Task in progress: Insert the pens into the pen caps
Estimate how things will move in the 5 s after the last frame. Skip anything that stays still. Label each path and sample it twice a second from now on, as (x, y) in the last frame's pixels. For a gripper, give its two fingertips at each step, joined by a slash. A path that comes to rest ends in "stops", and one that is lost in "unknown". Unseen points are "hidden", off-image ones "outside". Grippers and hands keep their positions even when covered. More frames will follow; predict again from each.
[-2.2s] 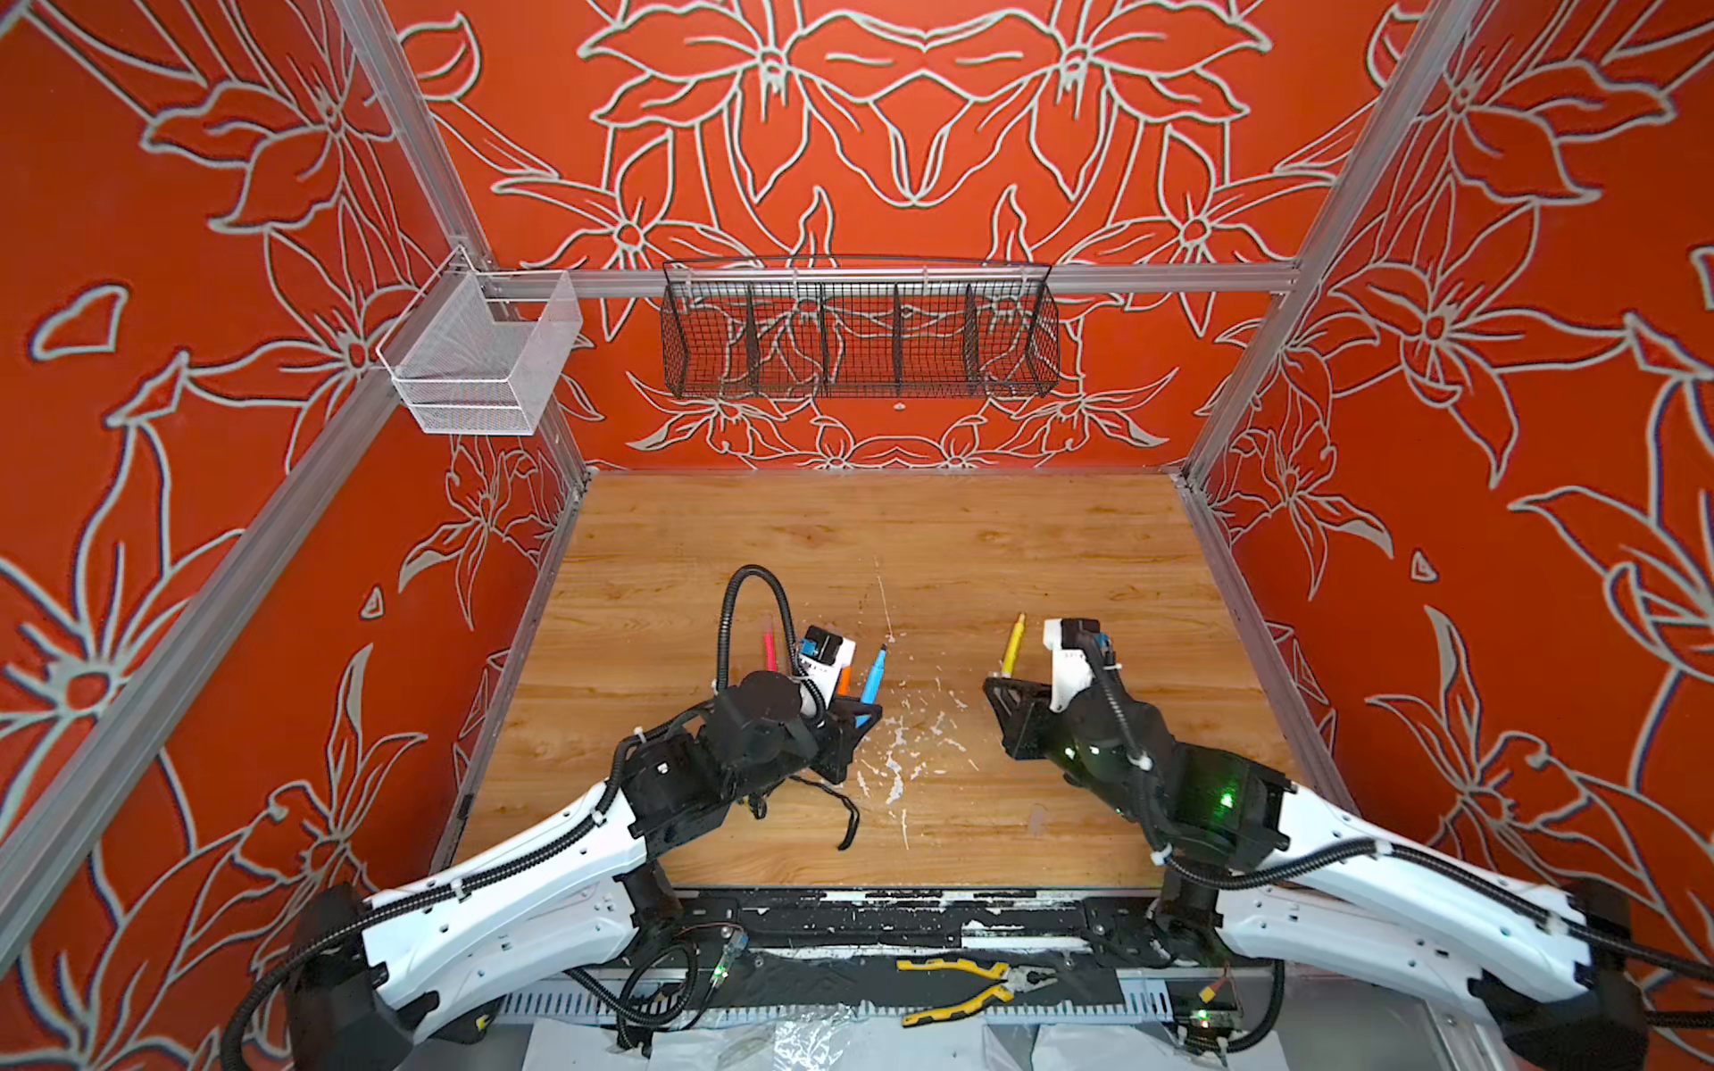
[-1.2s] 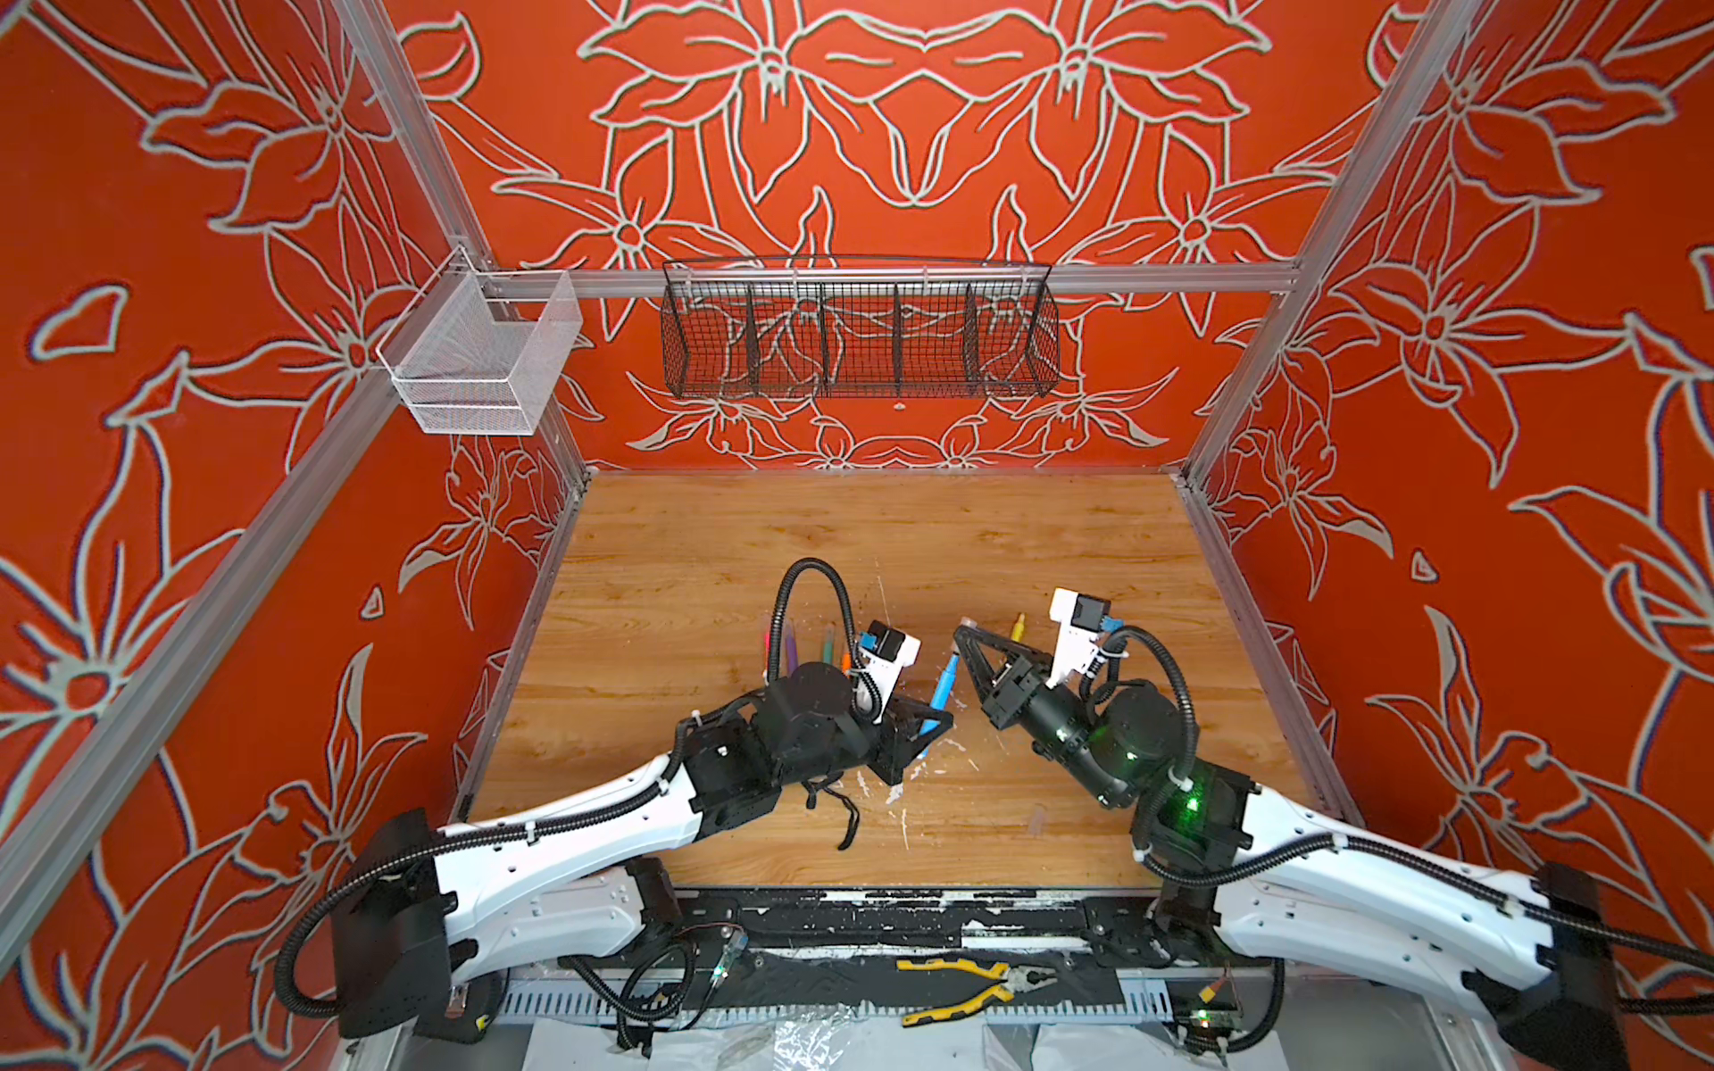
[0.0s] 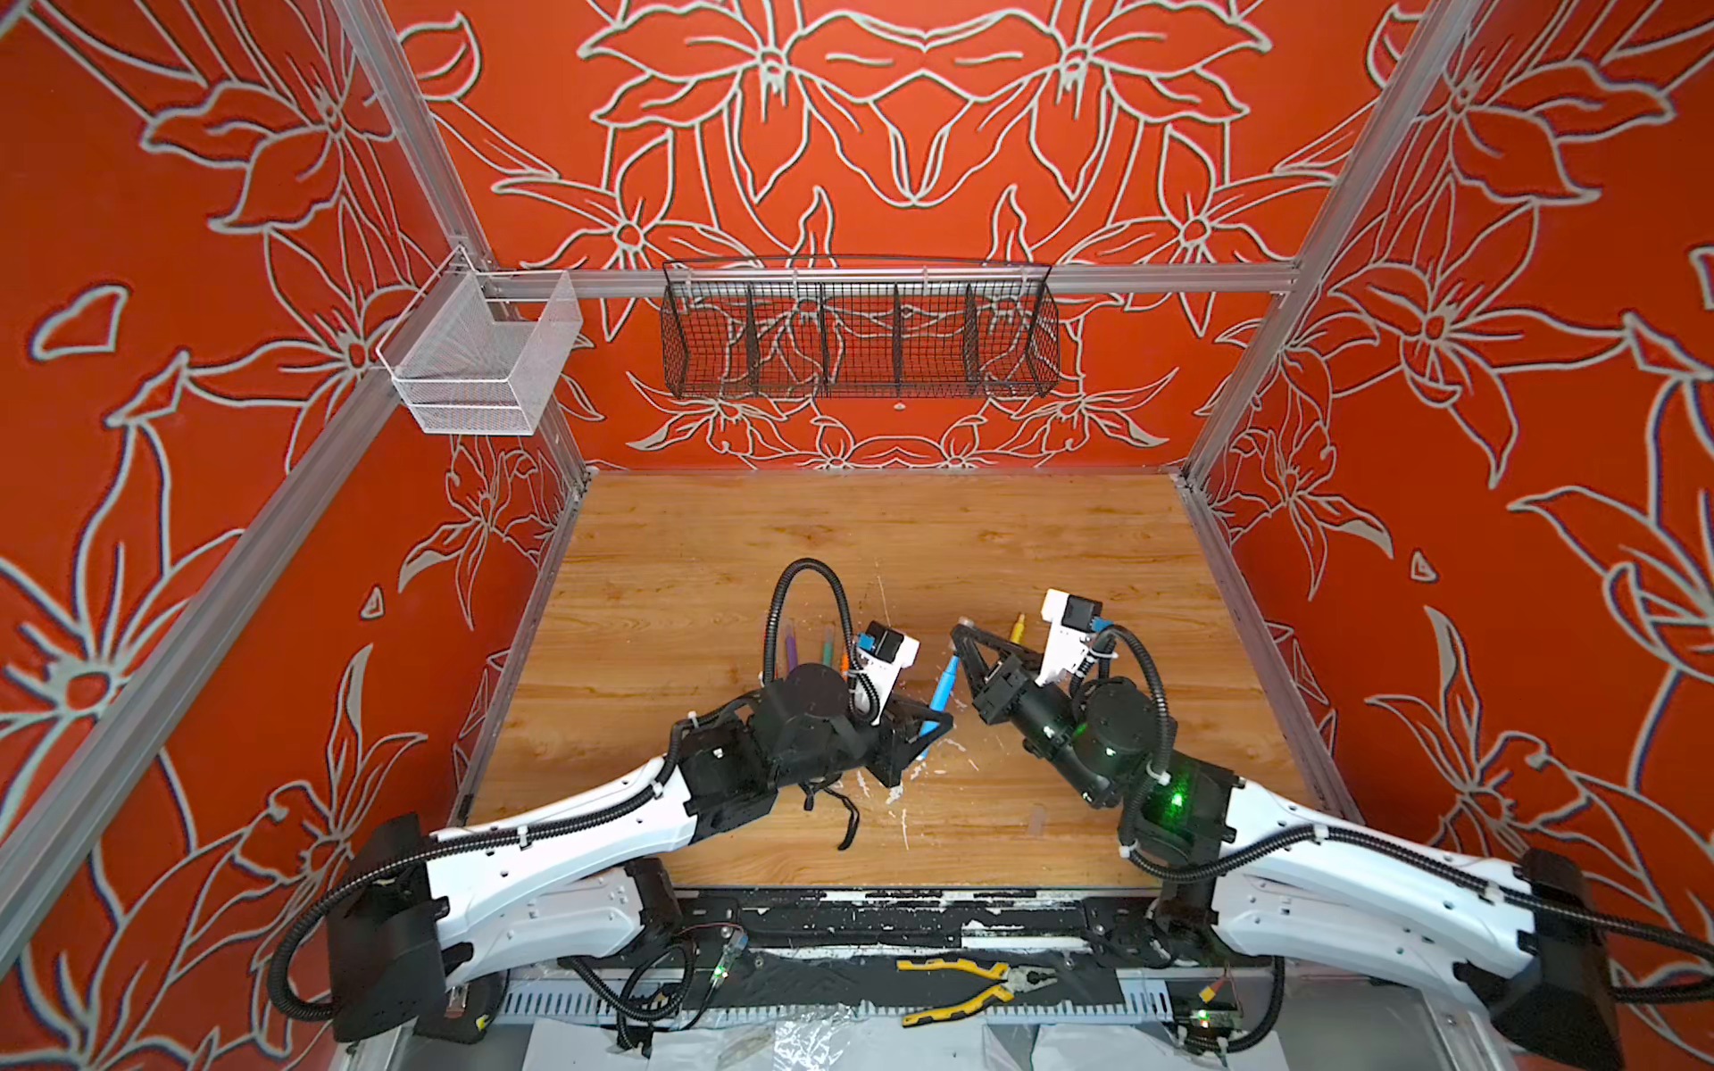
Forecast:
blue highlighter pen: (940, 693) (933, 690) (927, 685) (933, 677) (935, 689) (935, 699) (938, 688) (951, 668) (953, 647) (932, 656) (900, 688)
clear pen cap: (961, 629) (953, 634) (946, 636) (951, 636) (955, 652) (955, 661) (957, 650) (969, 628) (977, 609) (952, 622) (910, 659)
left gripper: (943, 710)/(953, 720) (937, 707)/(947, 716) (933, 701)/(944, 709) (935, 692)/(945, 700) (935, 704)/(945, 713) (935, 712)/(945, 723) (938, 699)/(949, 708) (948, 679)/(959, 687) (952, 656)/(963, 666) (929, 666)/(941, 675) (884, 707)/(899, 712)
right gripper: (951, 635)/(961, 629) (943, 639)/(954, 634) (936, 643)/(947, 637) (946, 653)/(965, 645) (949, 651)/(974, 646) (941, 645)/(959, 641) (943, 632)/(956, 627) (960, 614)/(973, 609) (963, 633)/(979, 627) (998, 647)/(1028, 644) (1073, 659)/(1110, 641)

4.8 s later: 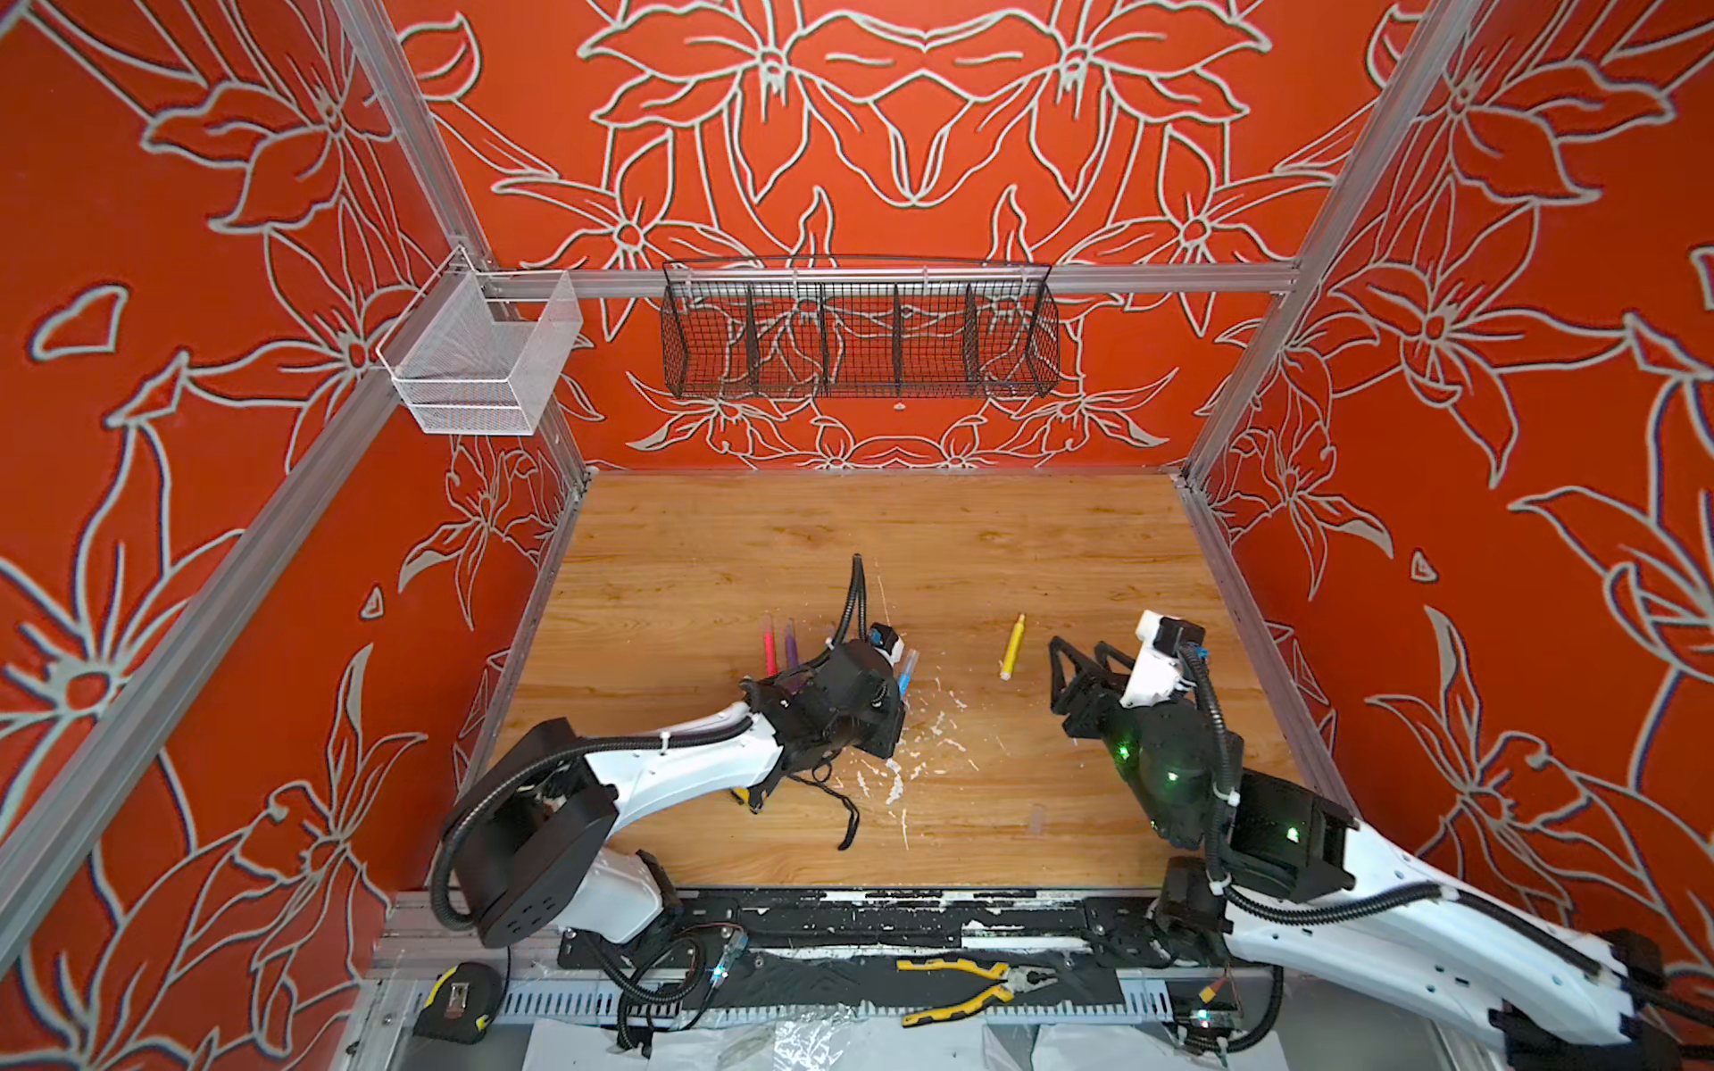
yellow highlighter pen: (1012, 645) (1012, 645) (1012, 645) (1012, 645) (1012, 645) (1012, 645) hidden hidden (999, 667) (1004, 681) (999, 688)
left gripper: (892, 702)/(905, 707) (873, 715)/(889, 720) (867, 708)/(893, 717) (890, 677)/(927, 688) (967, 642)/(1002, 652) (987, 654)/(1022, 662) (1002, 660)/(1024, 666) (992, 672)/(1007, 678) (982, 683)/(996, 693) (980, 700)/(994, 711) (980, 704)/(994, 715)
right gripper: (1053, 643)/(1101, 645) (1103, 683)/(1125, 635) (1110, 691)/(1134, 647) (1103, 693)/(1124, 656) (1098, 693)/(1117, 656) (1098, 693)/(1117, 656) (1096, 693)/(1115, 656) (1077, 692)/(1093, 659) (1014, 673)/(1028, 661) (1002, 677)/(1018, 659) (987, 697)/(1010, 674)

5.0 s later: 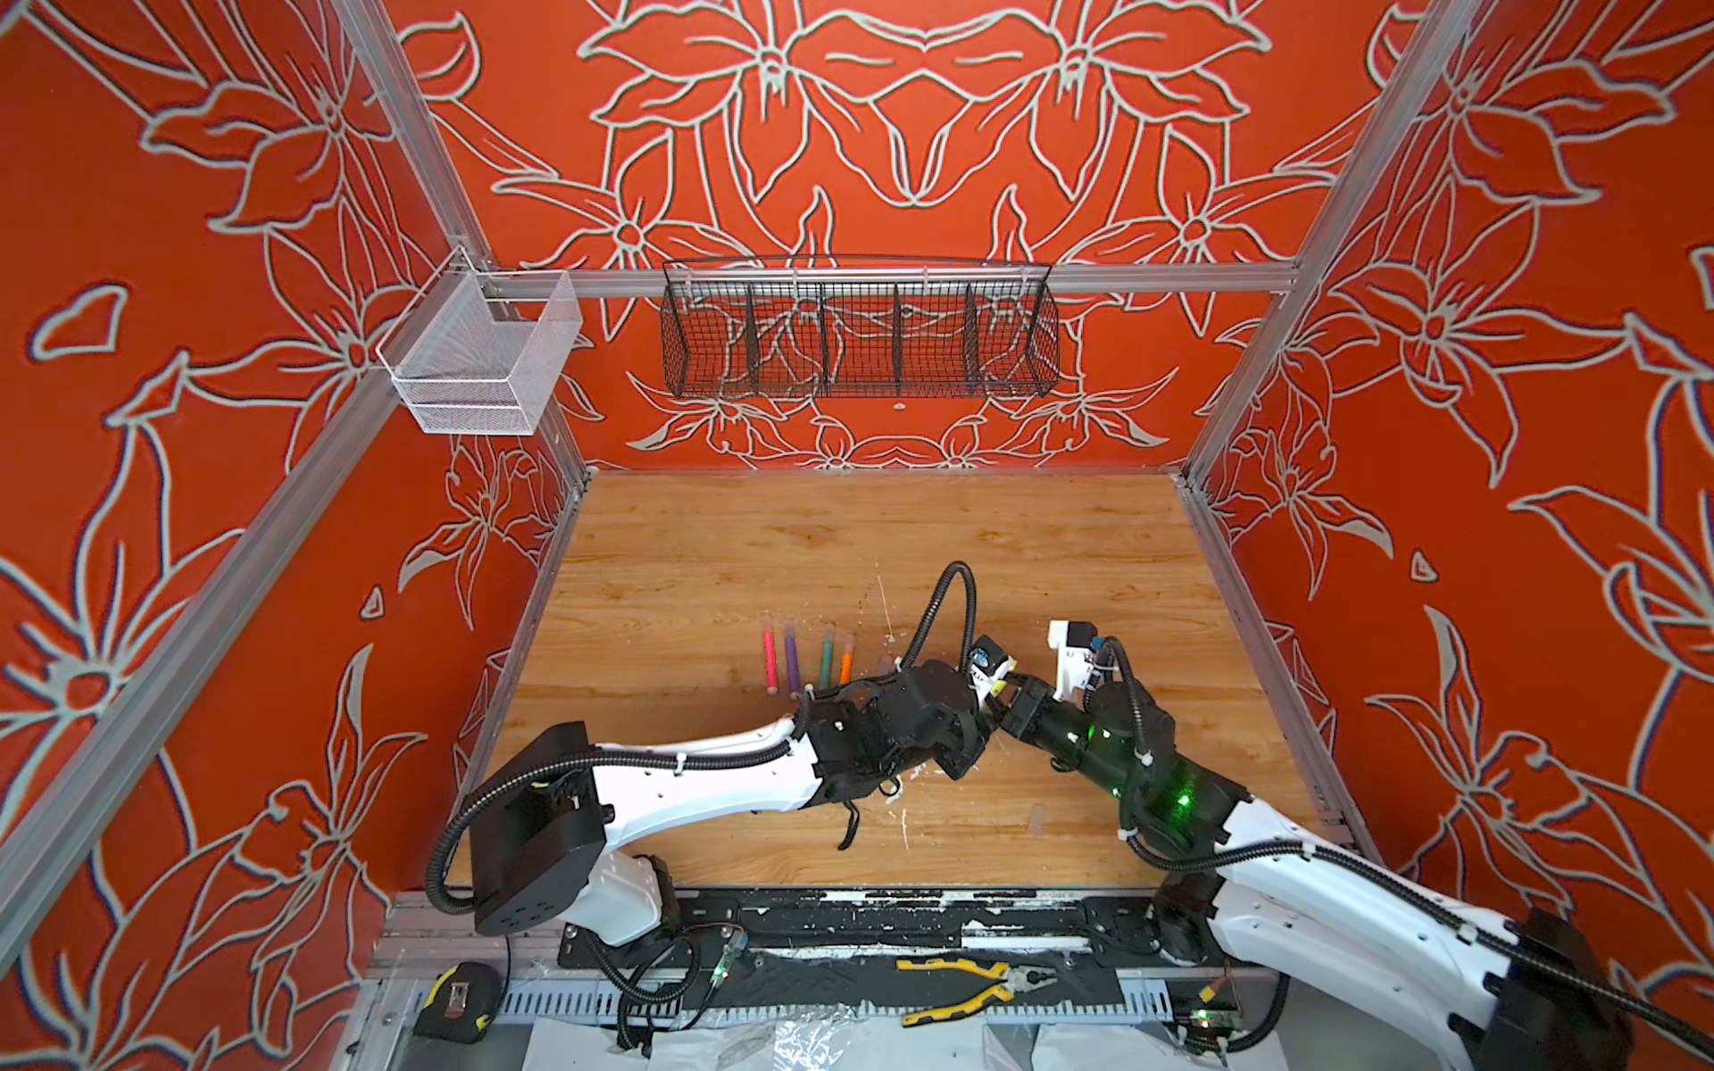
yellow highlighter pen: (999, 688) (984, 683) (846, 650) (806, 678) (807, 683) (817, 688) (817, 690) (817, 691) (837, 691) (892, 705) (938, 730)
clear pen cap: (1036, 819) (1036, 819) (1036, 819) hidden hidden hidden hidden hidden hidden (1028, 705) (1019, 665)
left gripper: (980, 704)/(994, 715) (966, 699)/(979, 709) (838, 666)/(854, 671) (801, 691)/(817, 694) (807, 697)/(823, 699) (817, 702)/(830, 707) (819, 704)/(832, 709) (820, 704)/(833, 710) (840, 706)/(853, 712) (898, 718)/(908, 726) (946, 741)/(957, 749)
right gripper: (986, 699)/(1010, 675) (979, 700)/(1000, 677) (964, 725)/(977, 708) (995, 793)/(1002, 766) (1007, 838)/(1012, 811) (1007, 838)/(1013, 811) (1014, 831)/(1019, 814) (1013, 827)/(1018, 814) (1016, 801)/(1022, 789) (1019, 713)/(1028, 705) (1009, 673)/(1020, 665)

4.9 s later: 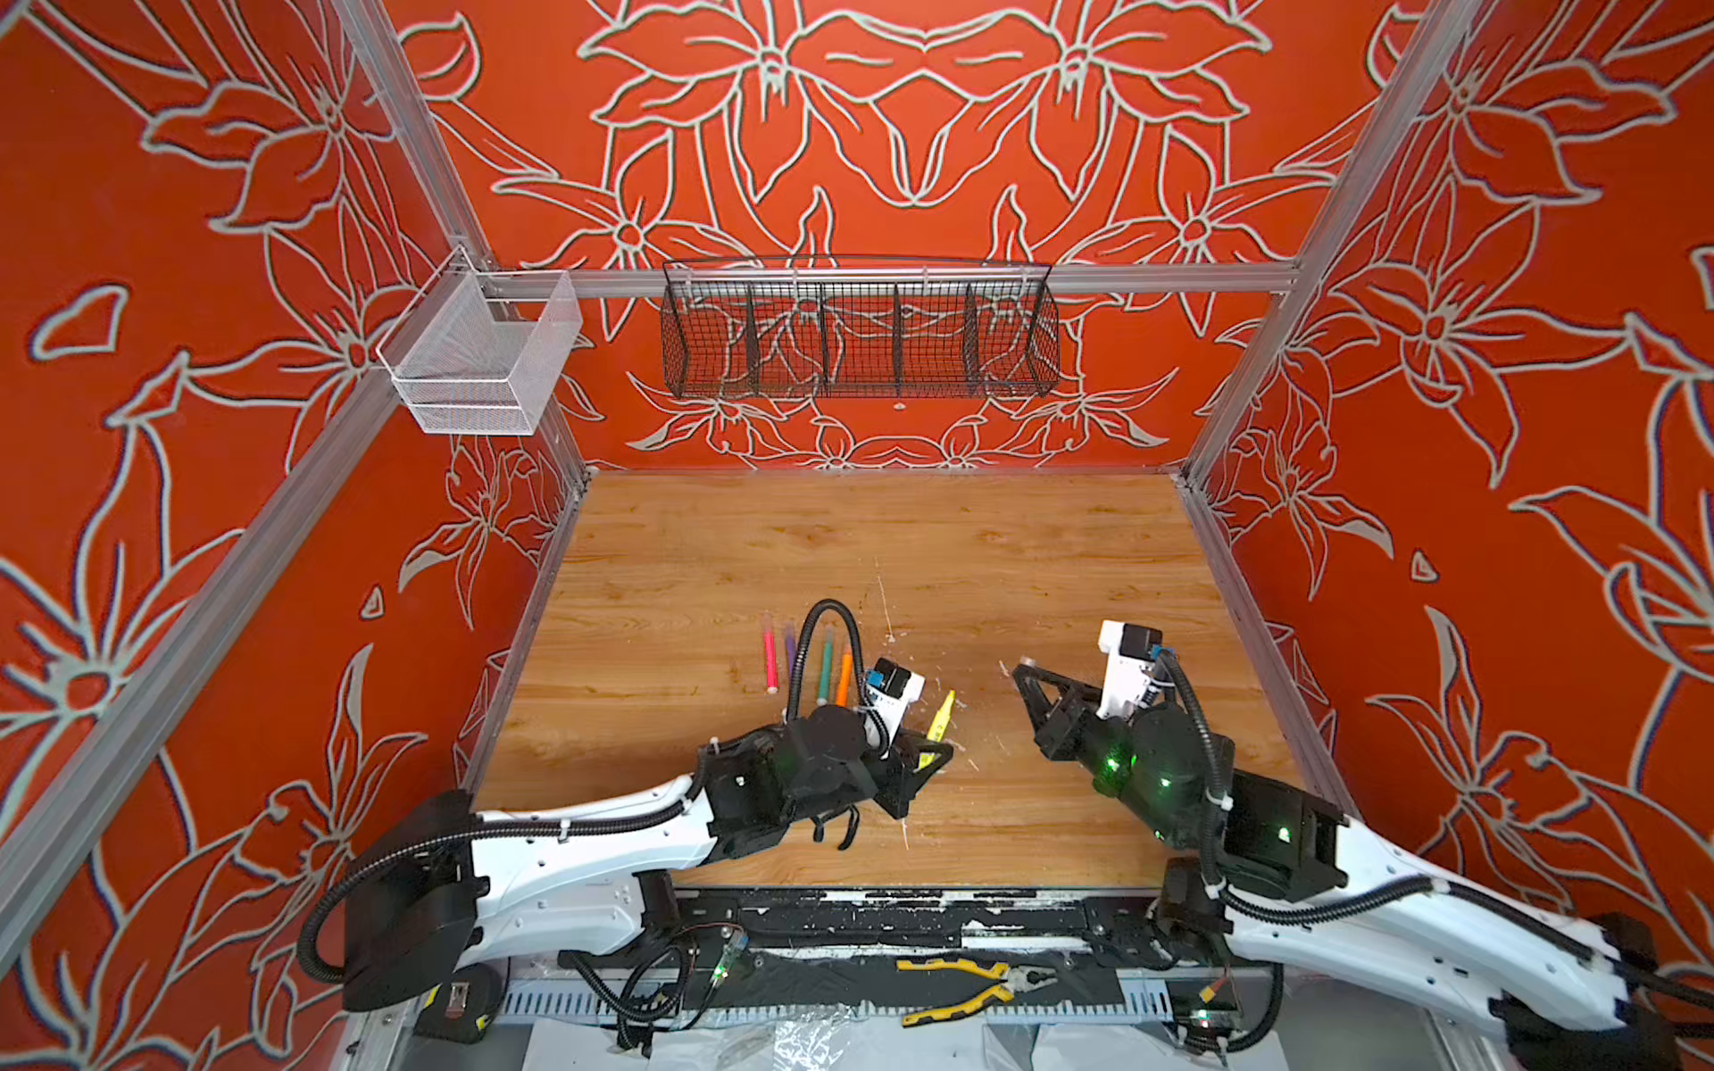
yellow highlighter pen: (935, 731) (951, 726) (951, 725) (953, 723) (956, 721) (947, 714) (935, 701) (936, 698) (940, 688) (947, 672) (943, 690)
clear pen cap: (1026, 667) (994, 656) (983, 660) (977, 663) (973, 664) (966, 661) (956, 659) (956, 659) (958, 651) (963, 638) (962, 655)
left gripper: (943, 742)/(953, 750) (959, 736)/(969, 747) (959, 736)/(969, 747) (959, 736)/(969, 747) (961, 734)/(972, 743) (953, 727)/(963, 735) (943, 712)/(954, 720) (944, 709)/(955, 717) (945, 700)/(956, 708) (947, 688)/(957, 696) (951, 703)/(961, 711)
right gripper: (1015, 675)/(1026, 667) (986, 664)/(996, 659) (975, 667)/(985, 660) (969, 669)/(979, 663) (965, 672)/(975, 664) (956, 667)/(966, 661) (948, 664)/(959, 656) (946, 667)/(959, 661) (943, 679)/(958, 670) (944, 701)/(968, 685) (968, 687)/(998, 672)

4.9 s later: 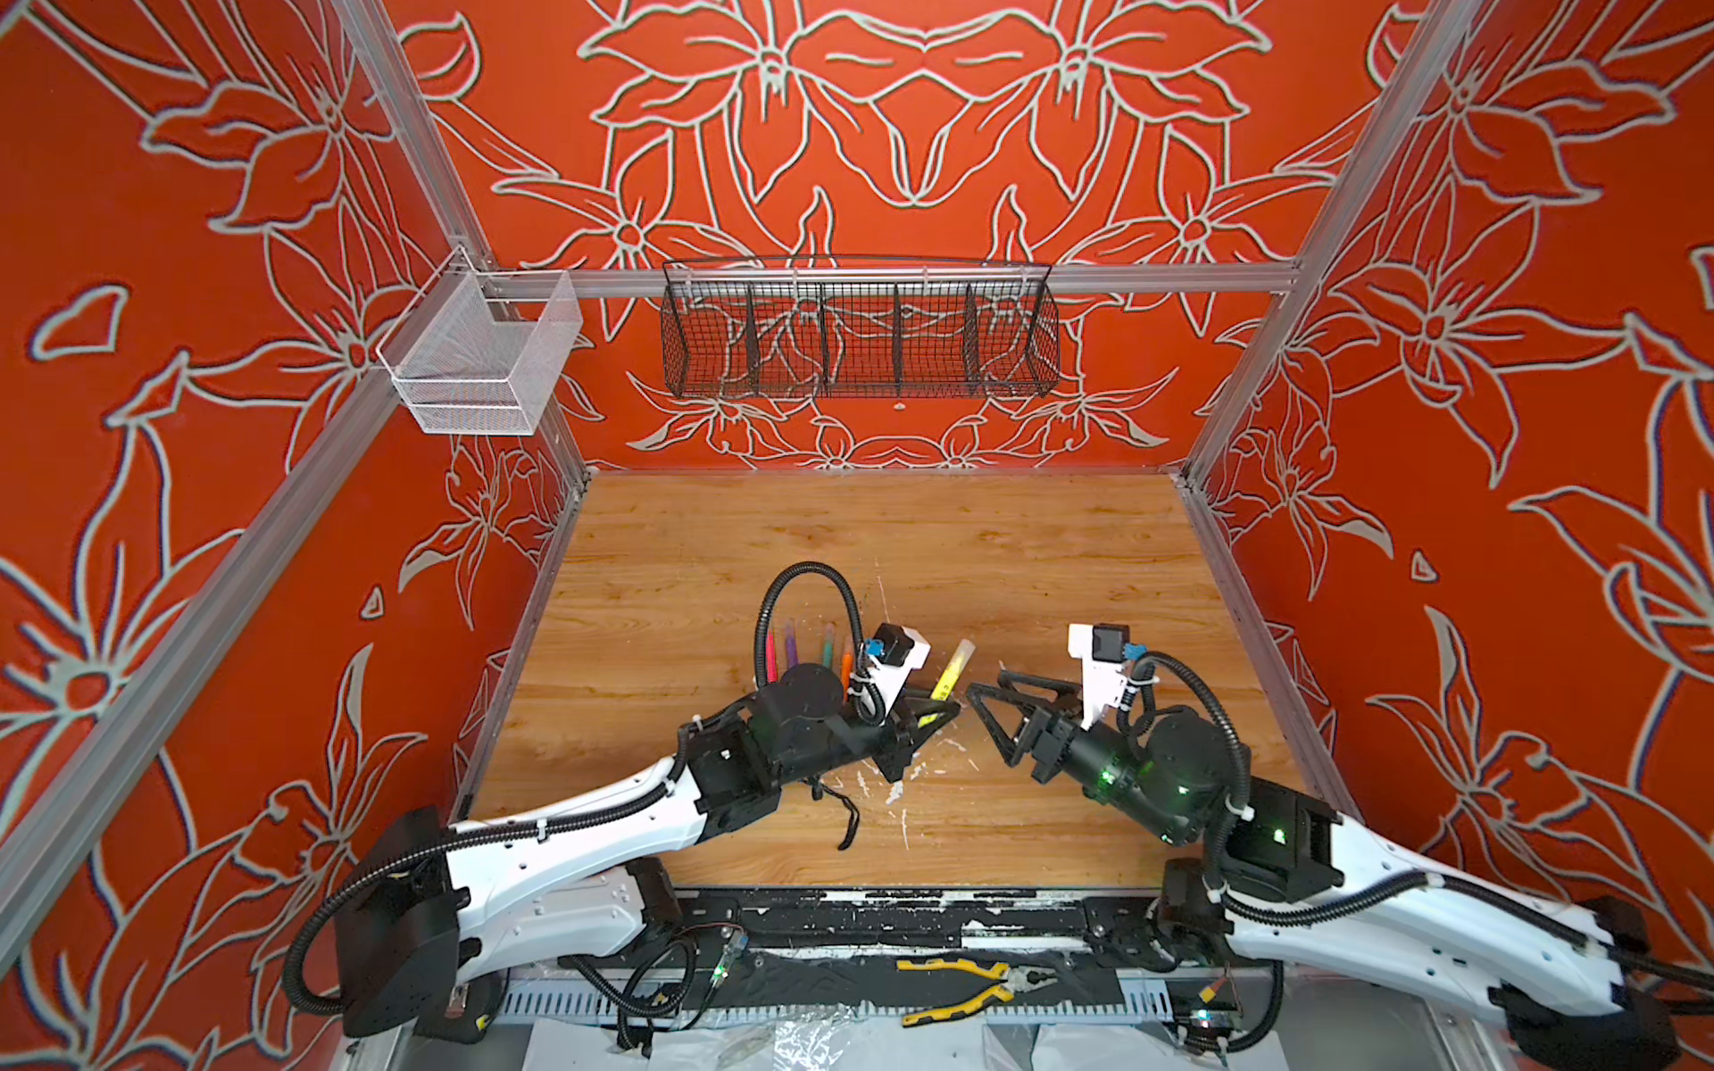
yellow highlighter pen: (943, 688) (943, 694) (943, 700) (947, 690) (959, 655) (949, 673) (936, 702) (930, 718) stops
clear pen cap: (961, 653) (962, 658) (963, 664) (970, 653) (985, 620) (970, 643) (951, 672) hidden hidden (940, 691) (940, 691)
left gripper: (951, 702)/(961, 710) (951, 706)/(961, 714) (951, 710)/(961, 718) (955, 698)/(965, 707) (965, 663)/(975, 673) (948, 683)/(961, 693) (928, 712)/(946, 723) (922, 726)/(951, 738) (842, 690)/(899, 700) (703, 629)/(787, 633) (658, 635)/(735, 636)
right gripper: (969, 691)/(1002, 675) (962, 676)/(987, 663) (955, 662)/(973, 652) (958, 640)/(971, 632) (977, 606)/(990, 598) (1035, 609)/(1055, 574) (1093, 619)/(1128, 567) (1108, 624)/(1186, 618) (1106, 627)/(1204, 642) (1088, 629)/(1176, 634) (1085, 632)/(1173, 637)

